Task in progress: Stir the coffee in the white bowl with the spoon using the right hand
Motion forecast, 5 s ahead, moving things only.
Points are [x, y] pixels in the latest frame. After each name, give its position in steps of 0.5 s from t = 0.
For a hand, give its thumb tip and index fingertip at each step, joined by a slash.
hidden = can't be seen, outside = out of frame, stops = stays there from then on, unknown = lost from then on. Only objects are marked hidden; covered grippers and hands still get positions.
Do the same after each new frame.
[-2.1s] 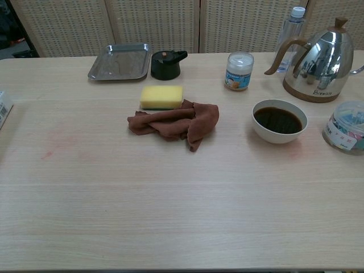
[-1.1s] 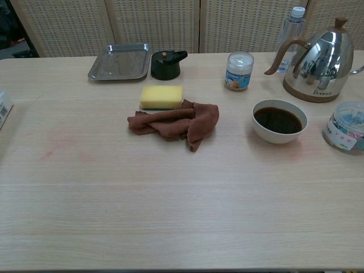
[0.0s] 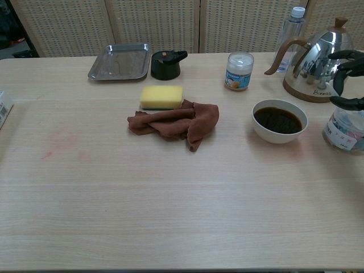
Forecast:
white plastic spoon: [345, 109] [297, 79] [269, 79] [262, 97] [258, 109] [269, 104] [289, 109] [271, 112] [275, 104] [290, 104] [282, 113]
right robot hand: [331, 99]/[340, 94] [285, 65]/[292, 60] [258, 63]/[266, 59] [251, 84]/[257, 81] [247, 98]/[252, 95] [257, 93]/[262, 90] [278, 98]/[283, 94] [260, 102]/[265, 99] [264, 94]/[269, 90] [286, 94]/[292, 90] [274, 102]/[280, 99]

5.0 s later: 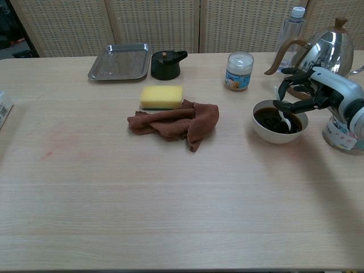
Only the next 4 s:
white plastic spoon: [282, 113] [271, 109] [291, 106] [282, 111] [275, 107] [285, 104] [280, 112] [260, 120] [259, 120]
right robot hand: [274, 102]/[280, 99] [262, 98]/[267, 96] [284, 96]/[291, 92] [273, 100]/[280, 97] [266, 96]/[273, 93] [277, 92]/[284, 89] [277, 100]/[283, 89] [286, 105]/[287, 61] [333, 104]/[326, 36]

